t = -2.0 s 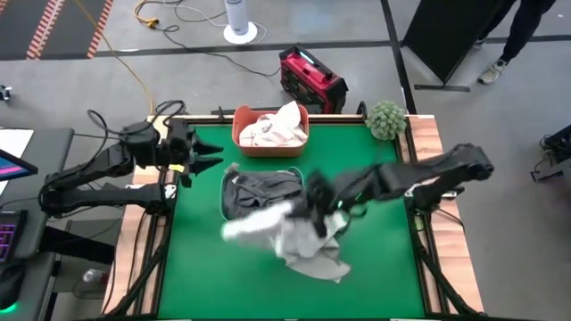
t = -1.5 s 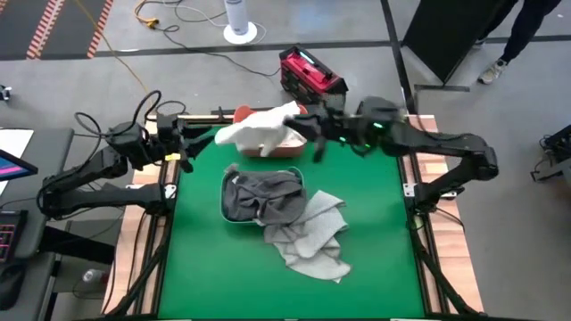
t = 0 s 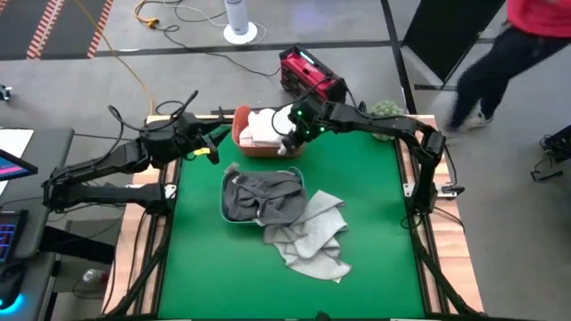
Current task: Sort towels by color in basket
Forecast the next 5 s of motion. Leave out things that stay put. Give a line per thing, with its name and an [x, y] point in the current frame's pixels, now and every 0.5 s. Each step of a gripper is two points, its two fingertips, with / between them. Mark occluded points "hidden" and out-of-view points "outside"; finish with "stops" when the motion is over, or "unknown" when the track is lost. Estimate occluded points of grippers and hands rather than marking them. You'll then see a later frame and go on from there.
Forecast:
robot's left gripper: [224, 122]/[230, 129] [217, 123]/[222, 130] [213, 131]/[218, 136] stops
robot's right gripper: [286, 141]/[291, 137] [269, 116]/[278, 114] [250, 131]/[259, 134] [253, 123]/[262, 125] [251, 124]/[259, 127] [249, 113]/[255, 117] [251, 139]/[260, 140] [242, 109]/[251, 109] [276, 149]/[282, 137] [278, 153]/[278, 138] [285, 149]/[285, 147]

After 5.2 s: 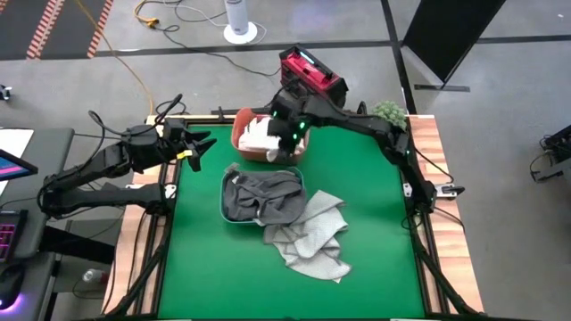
robot's left gripper: [211, 134]/[216, 140] [211, 134]/[216, 140] [211, 133]/[216, 139] [211, 133]/[216, 139] [211, 133]/[216, 139] [210, 135]/[215, 141] [210, 135]/[215, 141] [210, 136]/[215, 143] [212, 151]/[216, 158] [213, 164]/[214, 171] [209, 163]/[210, 170]
robot's right gripper: [280, 151]/[280, 150] [292, 130]/[292, 130] [291, 146]/[292, 144] [293, 141]/[298, 132] [256, 116]/[265, 108] [269, 150]/[274, 142] [267, 136]/[272, 129] [285, 139]/[290, 131] [297, 194]/[302, 182] [321, 228]/[328, 218] [330, 241]/[339, 233]

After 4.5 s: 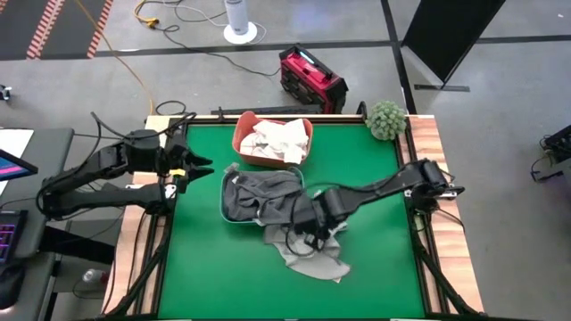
white towel: [280, 137] [280, 137] [280, 137] [280, 137] [280, 137] [280, 137] [280, 139] [287, 141] [292, 142] stops
light grey towel: [315, 224] [315, 224] [317, 222] [316, 222] [270, 188] [273, 128] [270, 134] [275, 140] [279, 143] [279, 144] [280, 149]
orange basket: [272, 140] [272, 140] [272, 140] [272, 140] [272, 140] [272, 140] [272, 141] [279, 142] [284, 144] stops
robot's left gripper: [213, 164]/[214, 171] [209, 163]/[210, 170] [209, 161]/[210, 168] [209, 161]/[210, 168] [210, 148]/[211, 157] [207, 136]/[209, 144] stops
robot's right gripper: [321, 228]/[328, 218] [330, 241]/[339, 233] [318, 233]/[326, 226] [320, 230]/[320, 229] [296, 192]/[296, 192] [289, 128]/[289, 128] [263, 127]/[263, 127] [294, 149]/[295, 149] [293, 153]/[296, 149] [271, 132]/[278, 122] [280, 154]/[285, 147]

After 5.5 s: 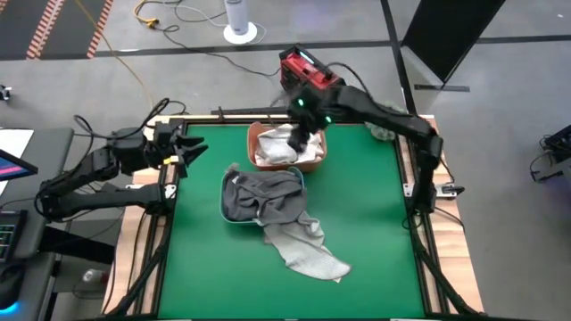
light grey towel: [306, 248] [306, 248] [306, 248] [306, 249] [306, 250] [307, 225] [309, 183] [311, 141] [305, 141] [298, 142] [295, 142]
robot's left gripper: [205, 140]/[209, 146] [206, 146]/[209, 154] [209, 158]/[210, 165] [207, 166]/[208, 174] [204, 166]/[204, 174] [203, 165]/[204, 173] [204, 161]/[205, 169] [203, 152]/[205, 159] [203, 150]/[205, 157] [202, 148]/[205, 155] [201, 145]/[204, 152]
robot's right gripper: [289, 138]/[294, 130] [292, 225]/[296, 213] [308, 240]/[316, 229] [308, 243]/[317, 234] [314, 233]/[314, 233] [317, 228]/[317, 227] [326, 181]/[325, 181] [305, 102]/[305, 102] [272, 110]/[272, 110] [296, 156]/[297, 155] [299, 158]/[303, 155]

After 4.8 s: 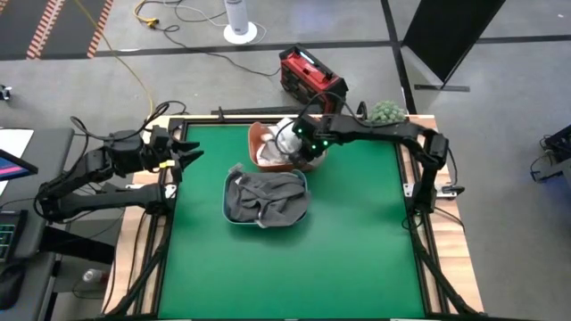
robot's left gripper: [201, 145]/[204, 152] [201, 145]/[204, 152] [201, 146]/[204, 152] [201, 146]/[204, 152] [201, 146]/[204, 153] [200, 146]/[204, 153] [200, 146]/[204, 153] [200, 147]/[204, 153] [179, 149]/[181, 156] [184, 151]/[186, 157] [202, 160]/[204, 165]
robot's right gripper: [302, 157]/[304, 155] [295, 144]/[304, 136] [282, 145]/[291, 139] [282, 151]/[291, 146] [294, 146]/[304, 141] [284, 163]/[294, 158] [281, 159]/[291, 156] [286, 142]/[297, 138] [301, 143]/[311, 136] [318, 161]/[326, 158] [343, 163]/[349, 162]

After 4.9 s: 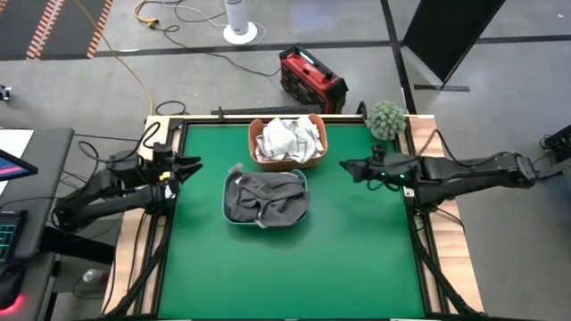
robot's left gripper: [202, 159]/[203, 165] [208, 168]/[210, 174] [208, 169]/[209, 174] [207, 165]/[210, 171] [203, 165]/[207, 168] [200, 171]/[204, 175] stops
robot's right gripper: [338, 162]/[345, 161] [347, 177]/[352, 178] [346, 173]/[346, 175] [354, 143]/[353, 142] [344, 159]/[345, 159] [344, 169]/[347, 170] stops

